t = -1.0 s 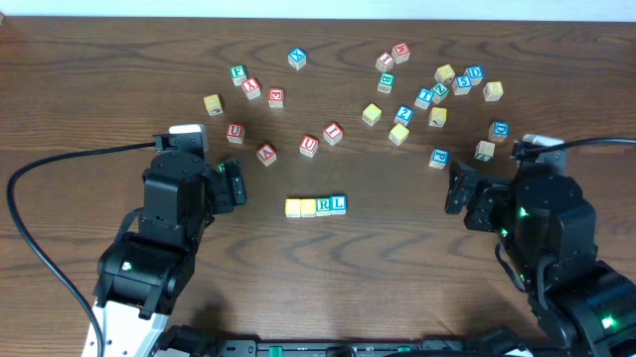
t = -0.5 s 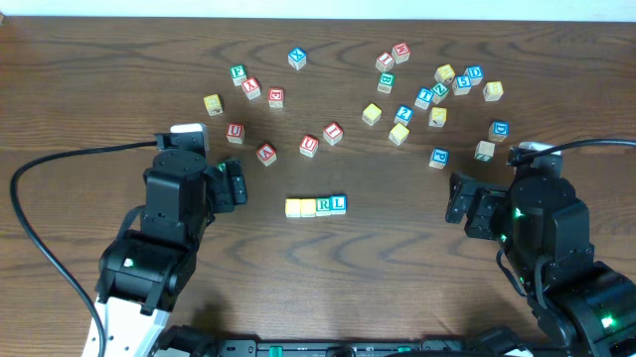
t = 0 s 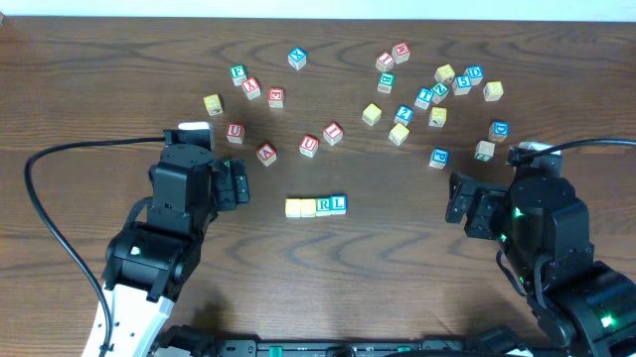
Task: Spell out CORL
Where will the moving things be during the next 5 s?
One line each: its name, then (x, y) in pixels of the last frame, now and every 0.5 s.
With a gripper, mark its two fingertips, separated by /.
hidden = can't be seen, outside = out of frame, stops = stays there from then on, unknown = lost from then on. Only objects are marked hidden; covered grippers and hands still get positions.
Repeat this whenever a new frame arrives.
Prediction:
robot's left gripper: (184, 163)/(236, 161) (185, 163)/(237, 162) (187, 163)/(240, 162) (178, 164)/(235, 169) (205, 190)/(252, 204) (184, 202)/(229, 204) stops
robot's right gripper: (454, 175)/(514, 183) (454, 175)/(514, 183) (454, 175)/(514, 183) (454, 176)/(514, 184) (454, 176)/(514, 184) (454, 176)/(514, 184) (454, 176)/(514, 184) (458, 171)/(519, 180) (431, 201)/(485, 186) (432, 212)/(484, 200) (432, 212)/(484, 200)

